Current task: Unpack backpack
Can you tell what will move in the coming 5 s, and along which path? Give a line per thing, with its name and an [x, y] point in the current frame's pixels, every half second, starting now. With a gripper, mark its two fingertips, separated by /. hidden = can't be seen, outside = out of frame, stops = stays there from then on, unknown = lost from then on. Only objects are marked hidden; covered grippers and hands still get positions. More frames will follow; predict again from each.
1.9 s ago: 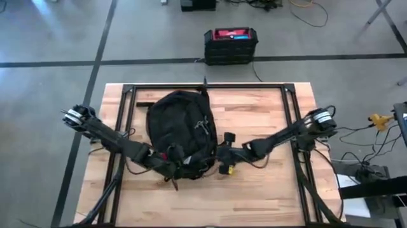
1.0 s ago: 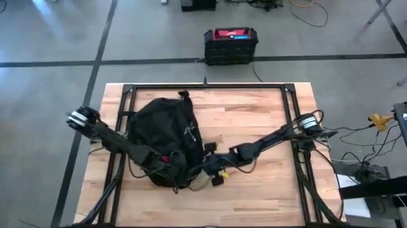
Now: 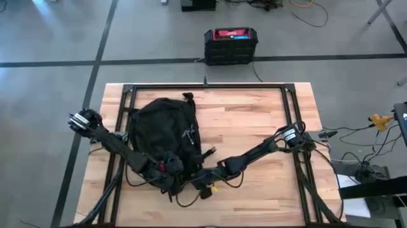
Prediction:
black backpack: [165, 142] [169, 144] [173, 144] [178, 141] [200, 145] [220, 166] [221, 163] [222, 159] [219, 149] [220, 154] [221, 155]
left gripper: [181, 176]/[181, 177] [181, 179]/[182, 180] [182, 181]/[182, 182] [179, 176]/[180, 178] [173, 167]/[174, 168] [189, 176]/[190, 178] [192, 174]/[193, 175] [195, 171]/[196, 173] stops
right gripper: [184, 179]/[184, 177] [191, 173]/[190, 172] [197, 164]/[196, 162] [202, 146]/[202, 145] [205, 167]/[205, 165] [198, 185]/[198, 183] [203, 186]/[203, 185] [208, 188]/[208, 187] [210, 179]/[210, 178] [203, 181]/[203, 180] [203, 184]/[203, 183]

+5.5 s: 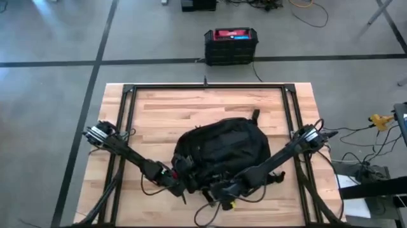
black backpack: [222, 155] [219, 149] [201, 153] [200, 151] [199, 149] [199, 152] [199, 156] stops
left gripper: [196, 173]/[196, 174] [193, 177]/[197, 184] [199, 176]/[204, 186] [209, 177]/[216, 184] [205, 175]/[212, 182] [202, 182]/[208, 187] [200, 187]/[204, 191] stops
right gripper: [205, 187]/[205, 186] [211, 176]/[212, 175] [213, 174]/[214, 173] [213, 174]/[214, 173] [212, 180]/[214, 174] [206, 181]/[207, 174] [205, 186]/[205, 177] [204, 188]/[205, 181] [203, 190]/[204, 183] [203, 191]/[205, 186] [202, 190]/[202, 187]

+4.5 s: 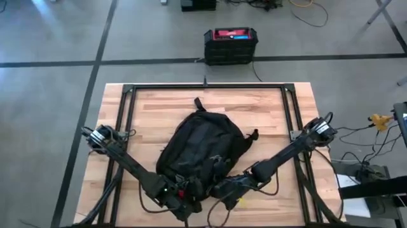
black backpack: [201, 157] [202, 157] [202, 160] [204, 159] [204, 158] [203, 159] [202, 158] [201, 158] [199, 158] [196, 158] [193, 158]
left gripper: [200, 187]/[202, 189] [200, 187]/[202, 189] [198, 189]/[199, 190] [197, 189]/[199, 190] [196, 189]/[197, 191] [192, 190]/[193, 191] stops
right gripper: [203, 191]/[205, 186] [202, 190]/[202, 187] [201, 192]/[201, 191] [200, 190]/[200, 189] [203, 186]/[203, 185] [218, 179]/[218, 178] [216, 177]/[216, 175] [215, 174]/[215, 173] [212, 174]/[212, 172] [207, 173]/[207, 172] [206, 170]/[206, 169]

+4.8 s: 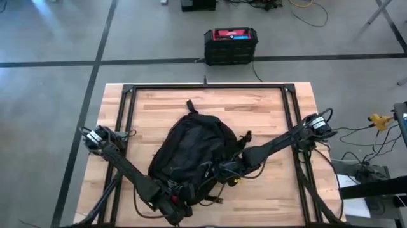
black backpack: [193, 159] [192, 157] [191, 153] [199, 131] [216, 126] stops
left gripper: [191, 190]/[193, 191] [191, 189]/[192, 190] [192, 184]/[194, 185] [209, 156]/[209, 158] [218, 132]/[218, 135] [211, 118]/[211, 127] [178, 110]/[179, 121] [157, 115]/[159, 120] [157, 122]/[157, 125] [160, 130]/[160, 132] [163, 133]/[163, 135]
right gripper: [205, 172]/[205, 170] [208, 167]/[208, 166] [212, 159]/[212, 158] [227, 144]/[227, 137] [250, 140]/[250, 128] [252, 140]/[252, 129] [252, 140]/[252, 131] [255, 138]/[255, 134] [258, 139]/[258, 137] stops

